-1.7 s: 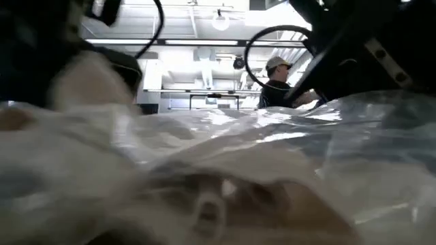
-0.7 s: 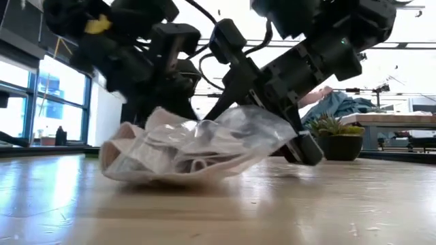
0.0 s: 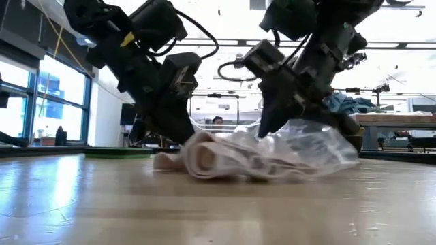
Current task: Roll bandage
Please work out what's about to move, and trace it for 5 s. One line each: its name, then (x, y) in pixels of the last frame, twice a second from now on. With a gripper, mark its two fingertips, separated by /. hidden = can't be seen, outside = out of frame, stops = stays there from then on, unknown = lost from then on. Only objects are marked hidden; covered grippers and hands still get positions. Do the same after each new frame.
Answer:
beige elastic bandage: (230, 157) (237, 156) (240, 155) (240, 155) (240, 155) (240, 155) (240, 155) (240, 155) (235, 156) (227, 158) (226, 159)
clear plastic bag: (286, 150) (297, 149) (302, 149) (302, 149) (302, 149) (302, 149) (302, 149) (302, 149) (298, 149) (288, 149) (286, 149)
robot's left gripper: (199, 145)/(199, 145) (180, 133)/(180, 133) (168, 137)/(168, 137) (161, 141)/(161, 141) (165, 138)/(165, 138) (151, 142)/(151, 142) (154, 138)/(154, 138) (156, 136)/(156, 136) (155, 137)/(155, 137) stops
robot's right gripper: (259, 140)/(279, 156) (274, 121)/(292, 134) (280, 84)/(295, 99) (238, 93)/(252, 105) (223, 102)/(239, 109) (213, 97)/(228, 105) (195, 86)/(224, 104) (212, 99)/(246, 113) (226, 118)/(264, 127) (210, 122)/(251, 131) (216, 141)/(257, 147)

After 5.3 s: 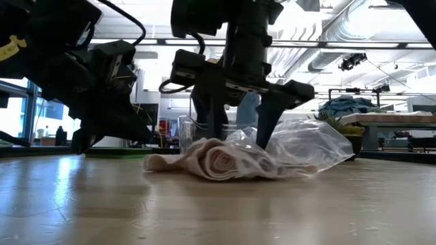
beige elastic bandage: (228, 160) (225, 150) (198, 97) (117, 46) (162, 2) hidden hidden hidden hidden hidden hidden
clear plastic bag: (288, 149) (268, 135) (230, 91) (152, 57) (163, 5) hidden (178, 1) hidden hidden (184, 2) (184, 2)
robot's left gripper: (152, 139)/(152, 139) (155, 133)/(155, 133) (142, 13)/(142, 13) outside outside outside outside outside outside outside outside
robot's right gripper: (218, 145)/(258, 152) (241, 137)/(242, 138) (221, 86)/(221, 86) (109, 16)/(109, 16) outside outside outside outside outside outside outside

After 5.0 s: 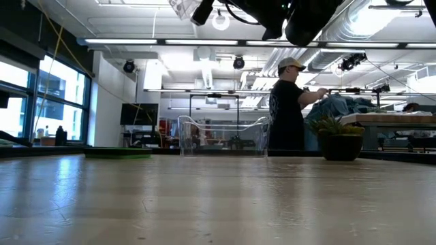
clear plastic bag: (184, 2) (178, 2) (181, 8) (181, 7) (179, 2) (187, 3) (189, 2) (184, 2) (196, 15) (223, 35) (236, 42)
robot's left gripper: outside outside outside outside outside outside outside outside outside (179, 6)/(179, 6) (222, 8)/(222, 8)
robot's right gripper: outside outside outside outside outside outside outside outside outside (226, 21)/(226, 21) (276, 38)/(276, 38)

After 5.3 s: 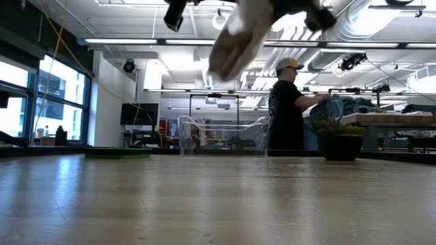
beige elastic bandage: (242, 35) (262, 27) (258, 32) (236, 34) (219, 35) hidden hidden hidden hidden hidden (218, 1)
clear plastic bag: (240, 39) (263, 29) (260, 34) (240, 35) (223, 35) hidden hidden hidden hidden hidden (218, 1)
robot's right gripper: (264, 34)/(264, 34) (297, 6)/(297, 6) outside outside/(258, 2) outside outside outside outside outside outside outside

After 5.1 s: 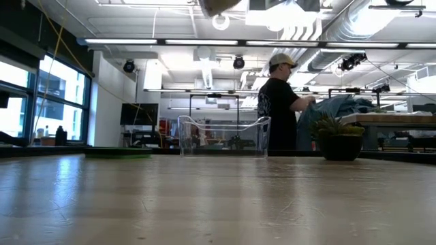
beige elastic bandage: (218, 1) hidden hidden hidden hidden (231, 3) (231, 66) (222, 120) (228, 133) (227, 134) (224, 138)
clear plastic bag: (218, 1) hidden hidden hidden hidden (230, 1) (228, 59) (219, 112) (224, 126) (223, 126) (220, 130)
robot's right gripper: outside outside outside outside outside outside (223, 23)/(223, 23) (218, 81)/(218, 81) (223, 102)/(223, 102) (217, 99)/(218, 100) (234, 92)/(237, 99)

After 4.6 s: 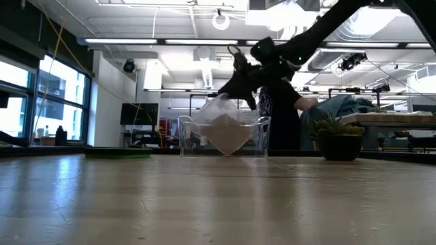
beige elastic bandage: (226, 134) (223, 140) (223, 140) (223, 139) (223, 138) (225, 138) (229, 138) (233, 139) stops
clear plastic bag: (223, 125) (219, 131) (219, 131) (219, 131) (219, 130) (220, 130) (223, 131) (226, 131) stops
robot's right gripper: (217, 94)/(218, 97) (242, 95)/(242, 101) (231, 106)/(231, 108) (226, 113)/(226, 114) (222, 117)/(224, 116) (223, 101)/(223, 101) (236, 109)/(236, 109) (242, 113)/(242, 113) (222, 104)/(226, 102) (230, 90)/(232, 92) (244, 120)/(244, 120)

